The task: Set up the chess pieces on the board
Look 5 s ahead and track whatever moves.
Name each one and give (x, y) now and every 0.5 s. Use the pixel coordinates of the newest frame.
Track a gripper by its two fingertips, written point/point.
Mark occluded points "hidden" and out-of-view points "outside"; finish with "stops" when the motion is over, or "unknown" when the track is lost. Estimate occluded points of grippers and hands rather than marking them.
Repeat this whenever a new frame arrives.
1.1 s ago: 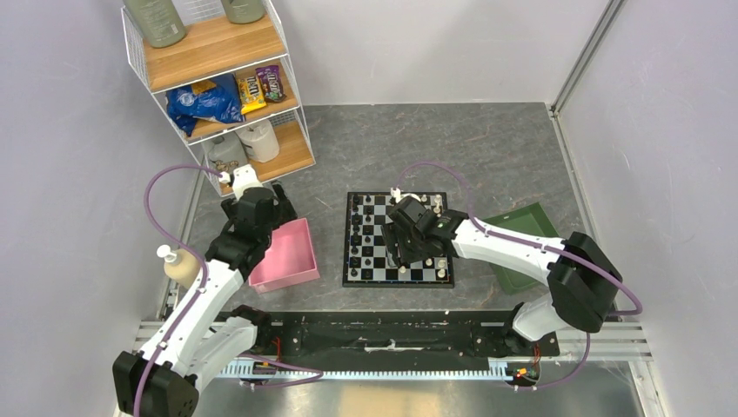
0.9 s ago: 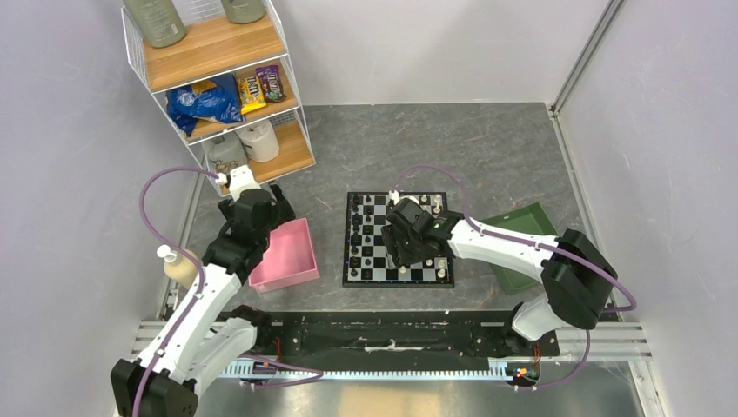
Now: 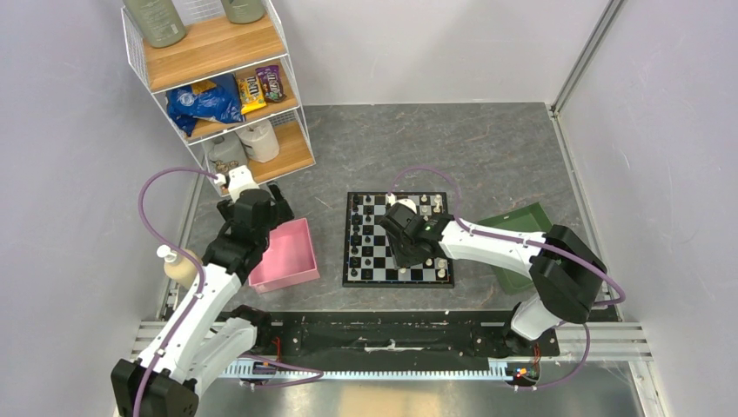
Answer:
white chess pawn: (401, 270) (401, 270) (401, 270) (401, 270) hidden hidden hidden hidden (429, 274) stops
robot's left gripper: (249, 215)/(282, 202) (250, 216)/(282, 203) (250, 215)/(282, 203) (250, 215)/(282, 203) (250, 215)/(282, 202) (250, 215)/(282, 202) (251, 215)/(283, 202) (251, 216)/(283, 203) (251, 215)/(283, 202) (256, 199)/(288, 187) (261, 179)/(293, 167)
robot's right gripper: (396, 264)/(406, 262) (399, 267)/(404, 265) (400, 267)/(402, 266) (402, 266)/(402, 265) (416, 267)/(417, 266) (428, 270)/(428, 270) (428, 272)/(429, 272) (427, 273)/(431, 272) (421, 255)/(434, 253) (458, 213)/(490, 220) (497, 195)/(528, 211)

